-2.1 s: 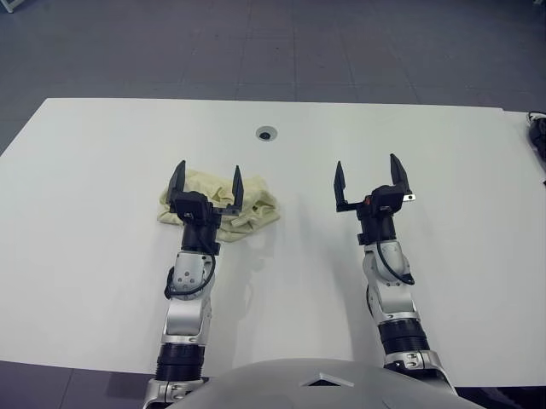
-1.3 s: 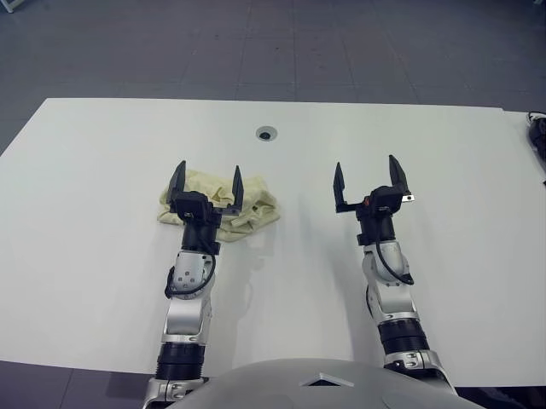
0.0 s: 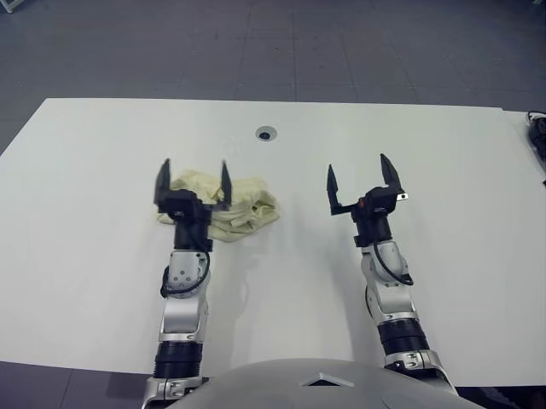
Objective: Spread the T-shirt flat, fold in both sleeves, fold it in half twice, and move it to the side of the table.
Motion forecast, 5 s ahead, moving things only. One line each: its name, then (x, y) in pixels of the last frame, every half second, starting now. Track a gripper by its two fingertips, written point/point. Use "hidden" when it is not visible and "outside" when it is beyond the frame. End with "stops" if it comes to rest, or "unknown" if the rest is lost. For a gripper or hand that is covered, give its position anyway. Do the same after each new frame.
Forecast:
pale yellow T-shirt: (219, 205) (219, 205) (219, 205) (219, 205) (219, 205) (221, 211) (222, 216) (223, 219) (223, 218) (230, 215) (248, 205)
left gripper: (168, 158)/(224, 160) (107, 158)/(165, 145) (110, 157)/(168, 144) (114, 156)/(171, 144) (118, 155)/(175, 143) (145, 189)/(194, 197) (172, 223)/(213, 251) (194, 241)/(225, 278) (202, 238)/(221, 263) (203, 223)/(213, 236) (208, 181)/(211, 188)
right gripper: (329, 164)/(381, 153) (253, 219)/(278, 172) (250, 213)/(267, 180) (247, 207)/(256, 189) (243, 201)/(245, 197) (249, 206)/(250, 200) (255, 210)/(255, 204) (258, 212)/(258, 205) (260, 210)/(259, 203) (273, 197)/(273, 190) (301, 161)/(304, 155)

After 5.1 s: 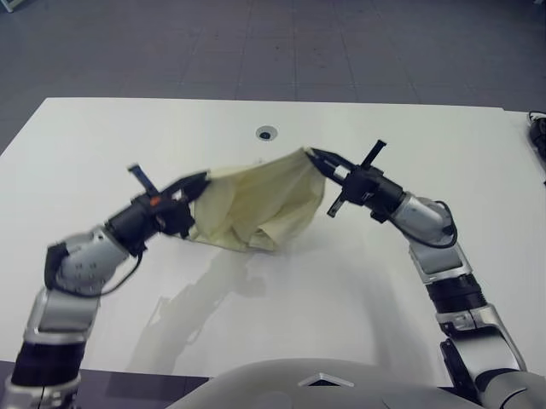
pale yellow T-shirt: (252, 204) (292, 72) (326, 58) (299, 187) (305, 275) (304, 277) (303, 278) (305, 276) (315, 278) (311, 289) (309, 286)
left gripper: (209, 172)/(211, 178) (218, 0)/(220, 0) (241, 0)/(242, 0) (248, 223)/(247, 228) (242, 338)/(240, 343) (244, 339)/(238, 361) (242, 315)/(236, 351) (226, 217)/(228, 261) (221, 237)/(223, 282) (233, 216)/(235, 264) (256, 172)/(259, 217)
right gripper: (306, 153)/(310, 148) (378, 0)/(382, 0) (438, 0)/(442, 0) (356, 213)/(358, 208) (346, 359)/(342, 354) (353, 332)/(349, 300) (362, 306)/(359, 253) (385, 292)/(380, 244) (406, 289)/(403, 239) (372, 238)/(377, 189) (348, 186)/(357, 143)

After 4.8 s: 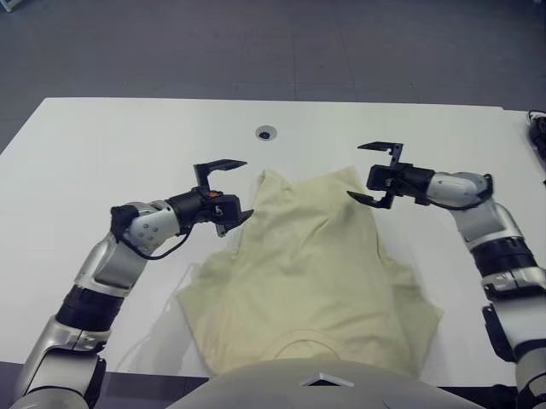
pale yellow T-shirt: (309, 289) (309, 282) (304, 273) (298, 259) (297, 256) (305, 248) (307, 245) (309, 252) stops
left gripper: (247, 163)/(254, 210) (268, 187)/(266, 228) (251, 183)/(253, 223) (252, 166)/(257, 205) (231, 135)/(250, 181) (218, 155)/(245, 201) (233, 209)/(251, 251) (249, 234)/(260, 277) (219, 207)/(256, 251) (197, 230)/(234, 252) (179, 268)/(208, 263)
right gripper: (346, 192)/(357, 147) (352, 176)/(357, 137) (362, 173)/(373, 132) (344, 165)/(362, 122) (344, 190)/(355, 149) (343, 178)/(357, 138) (368, 199)/(392, 154) (375, 229)/(395, 182) (365, 199)/(399, 153) (367, 179)/(408, 136) (373, 165)/(418, 125)

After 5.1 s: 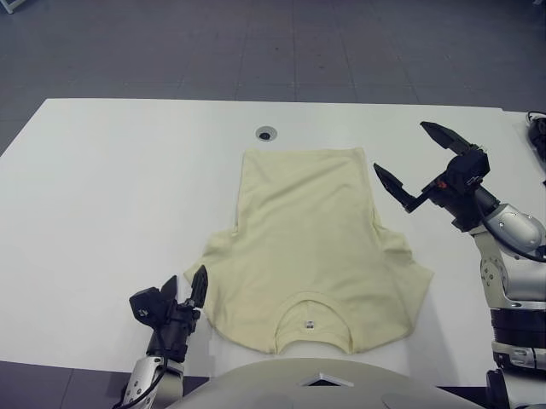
left gripper: (176, 275)/(203, 265) (185, 272)/(198, 267) (195, 268)/(199, 266) (221, 258)/(225, 257) (247, 268)/(251, 268) (272, 278)/(276, 279) (251, 256)/(269, 267) (186, 225)/(225, 234) (101, 192)/(162, 192) (108, 196)/(168, 197) (110, 199)/(169, 199)
right gripper: (374, 163)/(420, 123) (373, 166)/(418, 125) (372, 167)/(417, 127) (371, 168)/(416, 128) (371, 168)/(416, 129) (371, 169)/(416, 130) (385, 176)/(426, 145) (403, 216)/(433, 191) (419, 276)/(433, 255) (419, 280)/(426, 268) (421, 271)/(428, 268)

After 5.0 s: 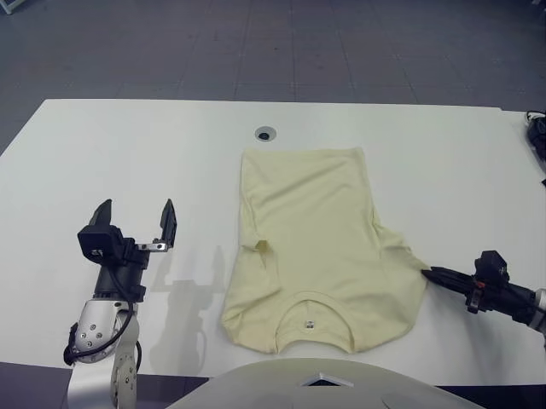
pale yellow T-shirt: (317, 253) (314, 253) (312, 253) (310, 253) (310, 253) (310, 253) (310, 255) (308, 255) (306, 258) (300, 275) (297, 280)
left gripper: (110, 199)/(169, 199) (119, 200)/(177, 202) (128, 202)/(185, 206) (137, 204)/(193, 210) (162, 199)/(203, 235) (220, 263)/(221, 299) (247, 302)/(238, 326) (242, 305)/(238, 317) (232, 309)/(232, 312) (205, 318)/(203, 322) (190, 301)/(188, 307)
right gripper: (421, 271)/(428, 268) (398, 276)/(404, 268) (376, 281)/(379, 269) (353, 285)/(354, 269) (389, 223)/(413, 192) (399, 287)/(404, 246) (401, 306)/(391, 280) (391, 304)/(385, 291) (385, 304)/(383, 301) (396, 316)/(394, 309) (401, 303)/(400, 293)

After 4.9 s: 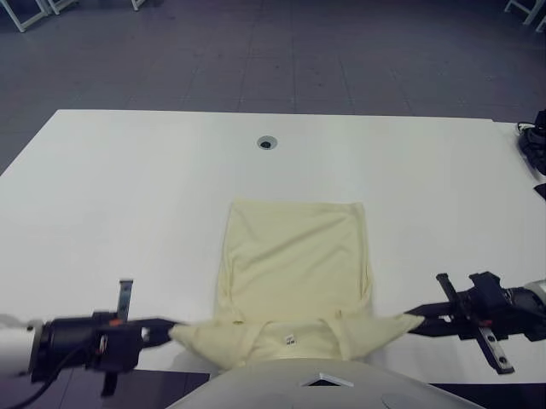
pale yellow T-shirt: (296, 288) (299, 247) (304, 237) (300, 230) (300, 228) (359, 234) (326, 252) (299, 267) stops
left gripper: (183, 325)/(181, 331) (218, 206)/(218, 211) (233, 192)/(232, 196) (209, 170)/(231, 185) (181, 132)/(216, 158) (139, 130)/(191, 164) (161, 142)/(210, 177) (189, 170)/(226, 208) (234, 257)/(235, 300) (253, 292)/(245, 332) (249, 311)/(246, 328)
right gripper: (405, 326)/(404, 316) (383, 209)/(384, 201) (373, 196)/(375, 188) (365, 174)/(379, 154) (340, 210)/(347, 170) (406, 233)/(396, 190) (351, 255)/(345, 208) (317, 274)/(316, 223) (364, 283)/(363, 236) (375, 306)/(367, 273) (361, 318)/(357, 303)

